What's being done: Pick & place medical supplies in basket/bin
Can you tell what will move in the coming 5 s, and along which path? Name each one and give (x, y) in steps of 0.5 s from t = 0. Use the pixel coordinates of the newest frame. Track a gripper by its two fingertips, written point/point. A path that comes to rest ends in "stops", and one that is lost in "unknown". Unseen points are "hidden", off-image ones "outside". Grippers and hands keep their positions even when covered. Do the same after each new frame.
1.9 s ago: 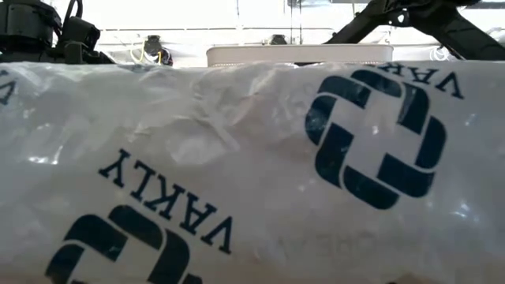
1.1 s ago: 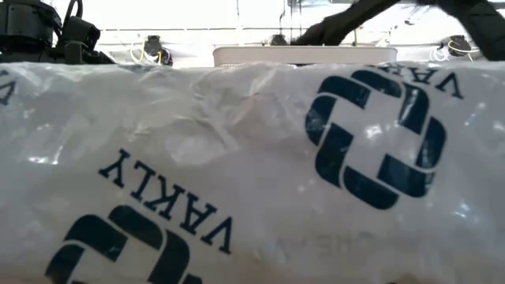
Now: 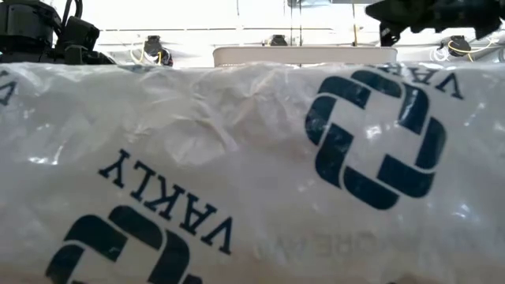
white gauze roll: hidden hidden hidden hidden hidden hidden hidden hidden hidden (229, 13) (153, 32)
robot's left gripper: (173, 62)/(173, 62) (173, 62)/(173, 62) (173, 65)/(173, 64) (187, 4)/(187, 2) outside (263, 51)/(263, 28) (283, 117)/(289, 99) (289, 158)/(296, 150) (291, 150)/(289, 143) (272, 18)/(264, 8) (185, 23)/(182, 15)
robot's right gripper: (370, 3)/(370, 3) (398, 12)/(398, 12) (389, 35)/(389, 35) (394, 29)/(394, 29) (395, 21)/(395, 21) (396, 12)/(396, 12) (400, 14)/(400, 14) (399, 16)/(399, 16) (399, 18)/(399, 18) (399, 22)/(399, 22) (398, 26)/(398, 26)

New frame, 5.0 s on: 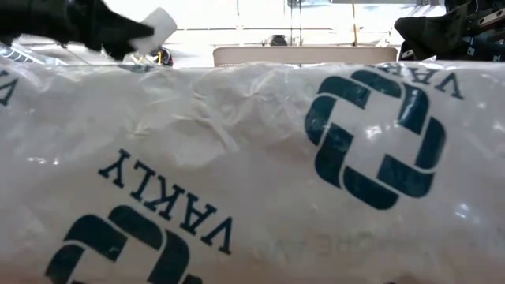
white gauze roll: (153, 32) (117, 63) hidden hidden hidden hidden hidden hidden hidden hidden hidden
robot's left gripper: (185, 23)/(182, 15) (170, 66)/(168, 62) (187, 15)/(190, 9) (269, 64)/(273, 62) (286, 119)/(290, 119) (287, 109)/(289, 109) (299, 132)/(301, 132) (295, 142)/(296, 141) (300, 142)/(303, 136) (294, 155)/(299, 147) (281, 70)/(281, 58)
robot's right gripper: (398, 26)/(398, 26) (397, 26)/(397, 26) (388, 27)/(388, 27) (388, 17)/(388, 17) (387, 20)/(387, 20) (387, 18)/(387, 18) (388, 18)/(388, 18) (388, 17)/(388, 17) stops

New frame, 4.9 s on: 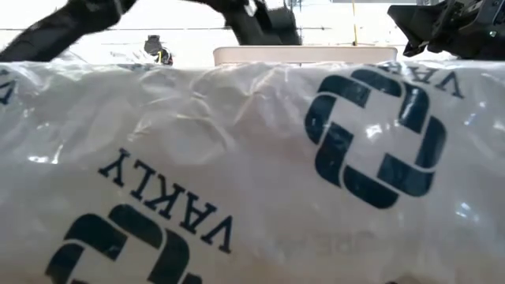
robot's left gripper: (291, 99)/(294, 89) (224, 2)/(223, 1) (183, 23)/(183, 23) (161, 43)/(161, 43) (159, 55)/(159, 55) (161, 58)/(160, 56) (161, 60)/(160, 58) (160, 70)/(160, 68) stops
robot's right gripper: (390, 13)/(390, 13) (389, 19)/(389, 19) (388, 20)/(388, 20) (387, 25)/(387, 25) (391, 17)/(391, 17) outside outside (365, 69)/(325, 81) (404, 140)/(351, 139) (414, 186)/(360, 182) (387, 153)/(358, 153)

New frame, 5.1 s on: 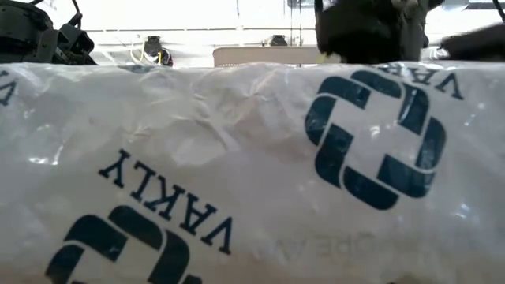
orange pill bottle with white cap: hidden hidden hidden hidden (439, 3) hidden (302, 26) hidden hidden hidden hidden
robot's left gripper: (160, 69)/(159, 67) (160, 71)/(159, 69) (160, 73)/(159, 71) (160, 73)/(159, 71) (160, 72)/(159, 71) (160, 71)/(159, 70) (159, 78)/(158, 76) stops
robot's right gripper: (386, 145)/(356, 145) outside outside outside outside outside (304, 32)/(303, 39) (286, 101)/(285, 103) (304, 146)/(301, 147) (316, 161)/(312, 163) (305, 129)/(301, 129)

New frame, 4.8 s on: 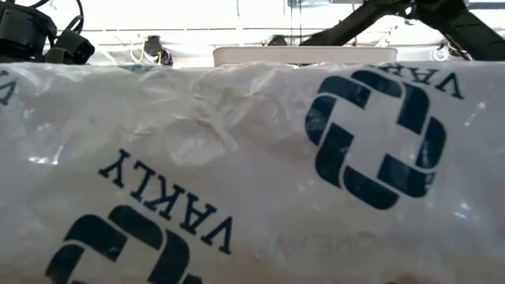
plastic-wrapped VAKLY bandage roll: (252, 175) (252, 175) (252, 175) (252, 175) (252, 175) (252, 175) (252, 175) (252, 175) (252, 175) (221, 174) (115, 38)
robot's left gripper: (160, 80)/(160, 80) (160, 82)/(160, 81) (160, 83)/(160, 82) (160, 88)/(160, 87) (160, 91)/(160, 90) (149, 45)/(147, 44) (136, 43)/(131, 44) (166, 59)/(100, 77) (194, 83)/(124, 117) (160, 105)/(157, 107) outside
robot's right gripper: (309, 146)/(305, 146) (296, 54)/(292, 59) (354, 6)/(354, 6) (383, 23)/(383, 23) (404, 22)/(404, 22) (410, 15)/(410, 15) (409, 16)/(409, 16) (409, 13)/(409, 13) (410, 12)/(410, 12) (407, 14)/(407, 14) (405, 16)/(405, 16)

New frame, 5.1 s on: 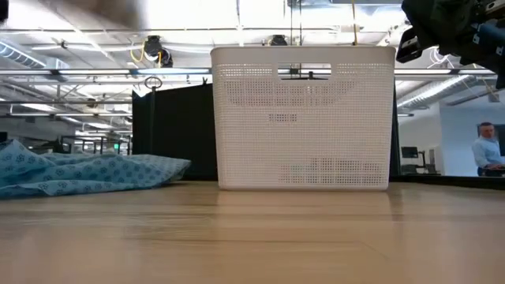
plastic-wrapped VAKLY bandage roll: (91, 4) (114, 13) (99, 39) (100, 31) (145, 18) (232, 16) (267, 55) (265, 91) (260, 106) (264, 136) (264, 140)
robot's left gripper: outside outside outside outside outside outside (277, 39)/(277, 39) (264, 75)/(264, 75) (264, 81)/(264, 81) (271, 116)/(271, 116) (266, 117)/(266, 117)

